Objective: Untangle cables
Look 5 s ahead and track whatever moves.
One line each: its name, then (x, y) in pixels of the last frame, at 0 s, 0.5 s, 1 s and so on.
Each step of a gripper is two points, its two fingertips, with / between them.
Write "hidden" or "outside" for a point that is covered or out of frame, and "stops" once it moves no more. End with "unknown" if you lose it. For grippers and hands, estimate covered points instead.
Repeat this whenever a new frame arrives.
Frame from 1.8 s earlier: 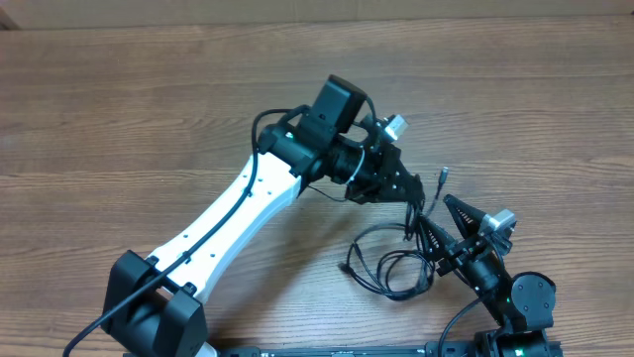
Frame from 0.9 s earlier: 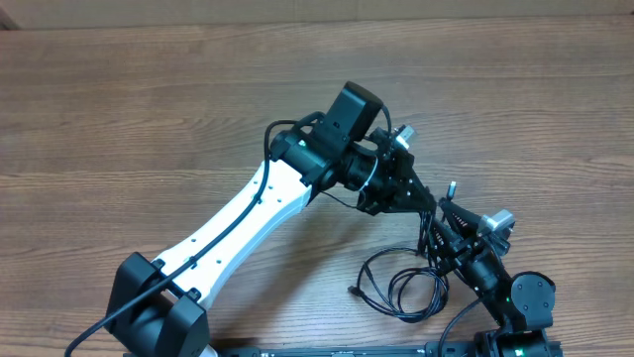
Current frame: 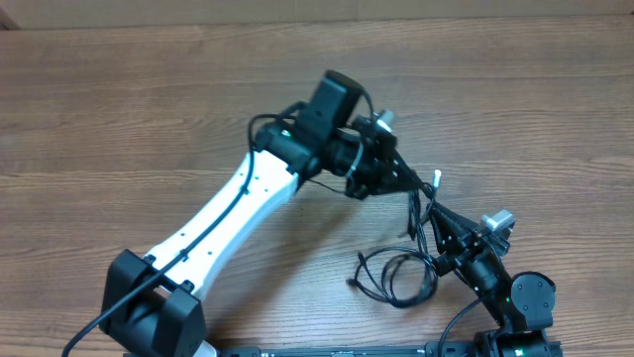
tangled black cables: (404, 258) (399, 239) (395, 230) (393, 222) (390, 215) (388, 207) (395, 215) (398, 223) (398, 225) (397, 226) (392, 226)
robot's left gripper: (418, 184)/(418, 184) (398, 166)/(399, 166) (389, 156)/(389, 155) (390, 152)/(390, 152) (390, 141)/(390, 141) (400, 146)/(400, 146) (414, 162)/(414, 162) (441, 194)/(441, 194) (448, 212)/(448, 212) (450, 216)/(450, 216) (417, 192)/(423, 190)
robot's right gripper: (431, 204)/(431, 204) (431, 204)/(432, 204) (431, 205)/(431, 205) (434, 205)/(434, 205) (436, 205)/(436, 204) (416, 212)/(458, 194) (416, 211)/(459, 194) (416, 211)/(458, 192) (423, 208)/(453, 195) (427, 206)/(450, 196) (428, 206)/(449, 197)

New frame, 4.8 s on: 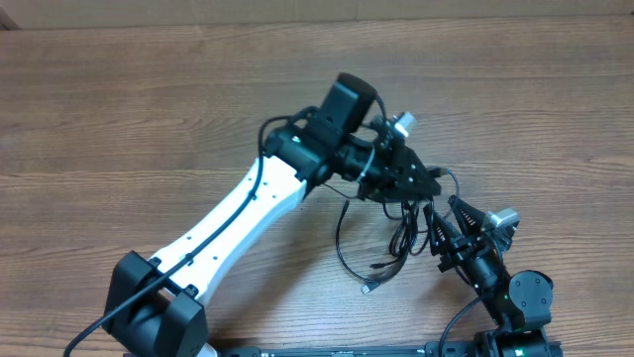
tangled black cables: (396, 226) (386, 226) (370, 228) stops
robot's left gripper: (430, 196)/(438, 191) (410, 211)/(411, 212) (374, 203)/(375, 203) (328, 193)/(376, 201) (300, 179)/(349, 186) (319, 177)/(365, 198) (336, 190)/(377, 214) (352, 191)/(384, 215) (363, 179)/(389, 199) (364, 190)/(382, 205) (371, 194)/(383, 204)
robot's right gripper: (428, 206)/(449, 197) (428, 206)/(449, 197) (428, 205)/(449, 197) (424, 207)/(452, 195) (424, 207)/(453, 195) (430, 204)/(463, 196) (437, 200)/(470, 197) stops

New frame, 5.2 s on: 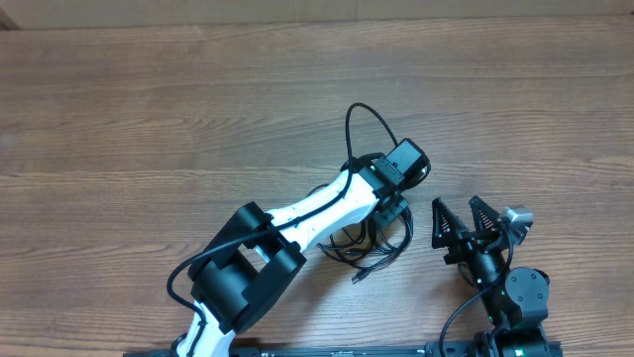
tangled black cables: (368, 229) (368, 229) (362, 232) (364, 221) (379, 200) (397, 202) (415, 211) (412, 188) (384, 201) (378, 209) (382, 213)
robot's left gripper: (373, 195)/(385, 206) (373, 197)/(383, 206) (380, 207)/(380, 208) (373, 200)/(373, 201) (392, 168)/(393, 168) (405, 166)/(405, 166) (428, 180)/(428, 180) (418, 173)/(418, 173) (390, 155)/(390, 155) (391, 157)/(391, 157) (389, 171)/(397, 176)

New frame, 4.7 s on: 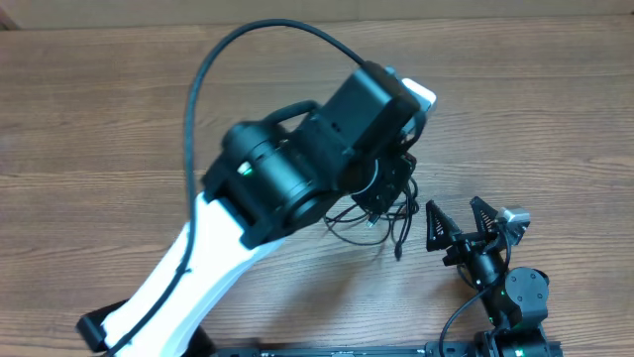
tangled black cables: (381, 207) (382, 218) (382, 228) (383, 234) (383, 234) (383, 234) (384, 234) (384, 234) (386, 234) (386, 230) (381, 226)
robot's left gripper: (391, 162)/(391, 163) (392, 180)/(392, 181) (373, 174)/(407, 194) (369, 192)/(417, 205) (374, 222)/(426, 233) (372, 225)/(422, 229) (368, 226)/(416, 228) (377, 220)/(408, 221) (376, 216)/(404, 217) (383, 220)/(383, 220) (377, 206)/(377, 206)
robot's right gripper: (431, 202)/(473, 197) (431, 202)/(473, 197) (431, 202)/(473, 197) (443, 198)/(482, 204) (454, 194)/(488, 206) stops

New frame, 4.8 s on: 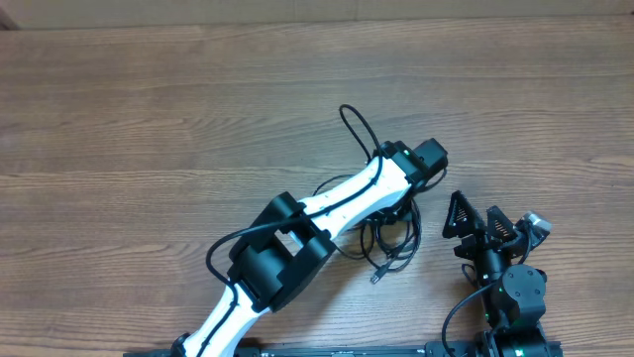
tangled black cables: (381, 226) (380, 227) (379, 228) (378, 229) (376, 228) (374, 227) (371, 226) (369, 224) (368, 223) (366, 224) (364, 226)
robot's left gripper: (374, 217)/(375, 217) (385, 190)/(385, 190) (386, 187)/(391, 189) (380, 186)/(394, 193) (371, 217)/(383, 224) (365, 227)/(372, 230) (364, 221)/(373, 226) (350, 209)/(366, 220) (354, 201)/(376, 214) (362, 204)/(374, 211) (366, 209)/(366, 209)

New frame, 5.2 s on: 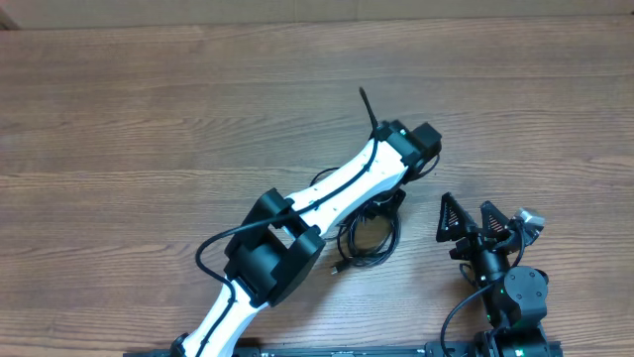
tangled black cables: (363, 226) (380, 205) (365, 200) (362, 207) (380, 208) (375, 235) (406, 230) (417, 227) (429, 223) (445, 251) (444, 250)
robot's left gripper: (361, 212)/(361, 212) (373, 174)/(374, 174) (347, 169)/(348, 170) (342, 178)/(342, 179) (364, 176)/(365, 176) (381, 216)/(381, 216) (389, 194)/(389, 195) (414, 184)/(414, 184) (427, 198)/(427, 198) (446, 229)/(446, 229) (444, 231)/(444, 231)
robot's right gripper: (447, 195)/(484, 202) (435, 196)/(470, 189) (417, 219)/(437, 197) (422, 219)/(428, 203) (418, 214)/(428, 205) (419, 210)/(438, 203) (413, 215)/(440, 202) (412, 222)/(439, 194) (420, 224)/(448, 189) (428, 220)/(458, 186) (444, 200)/(445, 199)

